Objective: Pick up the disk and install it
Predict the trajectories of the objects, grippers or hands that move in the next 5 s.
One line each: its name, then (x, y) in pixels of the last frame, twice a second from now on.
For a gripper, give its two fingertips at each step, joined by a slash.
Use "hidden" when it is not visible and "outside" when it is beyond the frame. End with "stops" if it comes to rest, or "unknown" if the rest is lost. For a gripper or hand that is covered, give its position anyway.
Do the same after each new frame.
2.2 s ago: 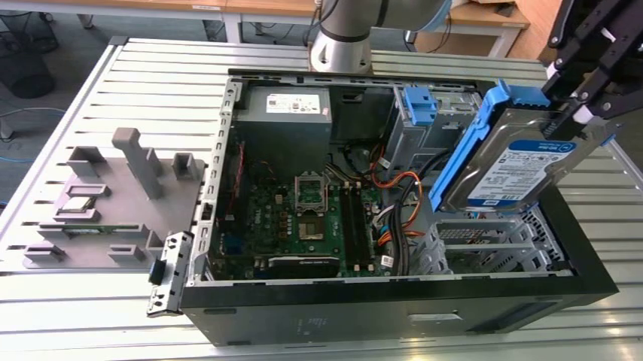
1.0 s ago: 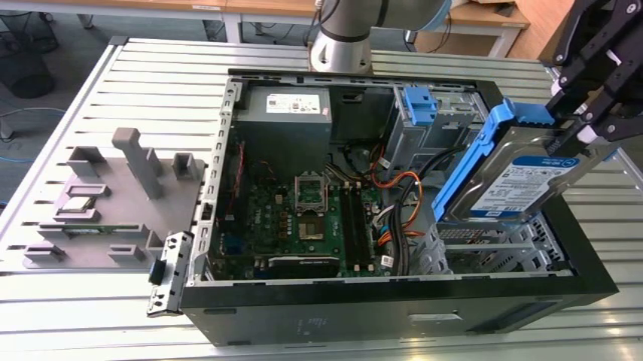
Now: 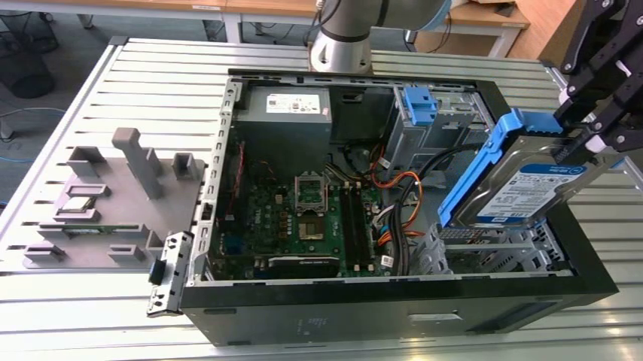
hard disk in blue caddy: (530, 172) (533, 177) (533, 180) (533, 182) (532, 183) (532, 185) (531, 185) (528, 187) (526, 188) (526, 188) (522, 191)
gripper: (553, 133)/(566, 156) (555, 138)/(569, 161) (556, 141)/(570, 165) (556, 145)/(569, 168) (553, 148)/(566, 171) (553, 148)/(565, 171) (552, 148)/(565, 172) (549, 151)/(561, 175) (548, 152)/(561, 175) (550, 153)/(562, 176) (546, 157)/(558, 180)

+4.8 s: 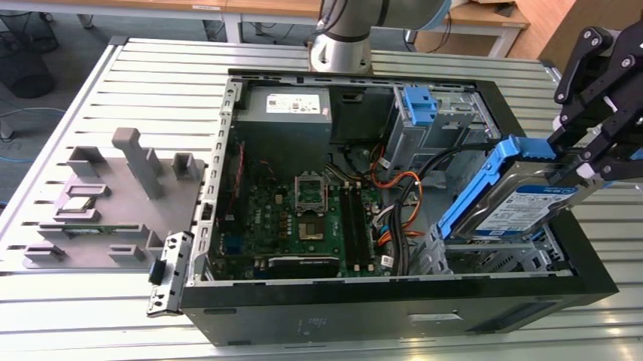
hard disk in blue caddy: (524, 190) (520, 193) (515, 197) (510, 202) (505, 207) (493, 221) (486, 230) (483, 235) (479, 240) stops
gripper: (548, 155)/(560, 178) (543, 161)/(555, 183) (538, 167)/(549, 189) (533, 173)/(543, 195) (528, 179)/(538, 201) (527, 179)/(537, 201) (526, 176)/(539, 205) (519, 181)/(531, 209) (510, 187)/(521, 215) (506, 191)/(517, 219) (506, 193)/(517, 221)

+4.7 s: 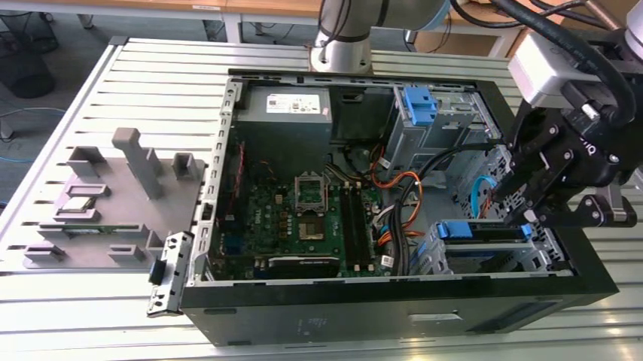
gripper: (505, 192)/(516, 220) (506, 193)/(517, 221) (503, 195)/(514, 222) (503, 195)/(514, 222) (503, 195)/(514, 222) (503, 195)/(514, 222) (502, 192)/(512, 218) (506, 187)/(517, 213) (509, 181)/(520, 206) (504, 176)/(515, 201) (501, 178)/(511, 201)

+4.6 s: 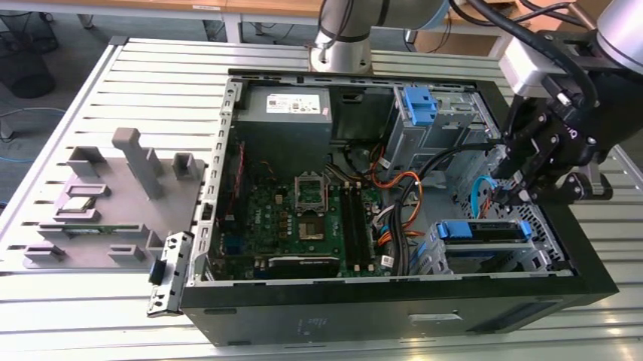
gripper: (503, 176)/(513, 201) (501, 178)/(511, 201) (501, 178)/(511, 202) (500, 179)/(510, 203) (499, 181)/(509, 205) (499, 181)/(508, 205) (501, 186)/(506, 200) (502, 191)/(504, 196) (503, 193)/(505, 198) (504, 198)/(506, 203) (502, 201)/(503, 206)

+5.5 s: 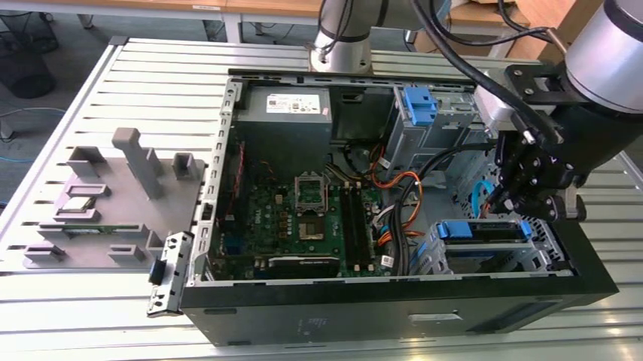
gripper: (500, 203)/(502, 208) (503, 205)/(505, 210) (504, 205)/(506, 210) (504, 207)/(506, 212) (499, 210)/(501, 215) (499, 211)/(501, 216) (499, 214)/(501, 219) (496, 215)/(498, 220) stops

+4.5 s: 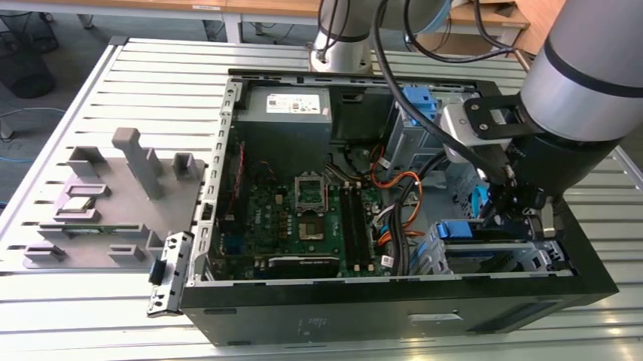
gripper: (494, 217)/(496, 222) (493, 217)/(495, 222) (492, 218)/(494, 223) (492, 219)/(494, 224) (491, 220)/(492, 225) (490, 220)/(492, 226) (490, 216)/(494, 227) (497, 208)/(501, 219) (501, 203)/(505, 214) (497, 204)/(501, 215) (488, 205)/(492, 216)

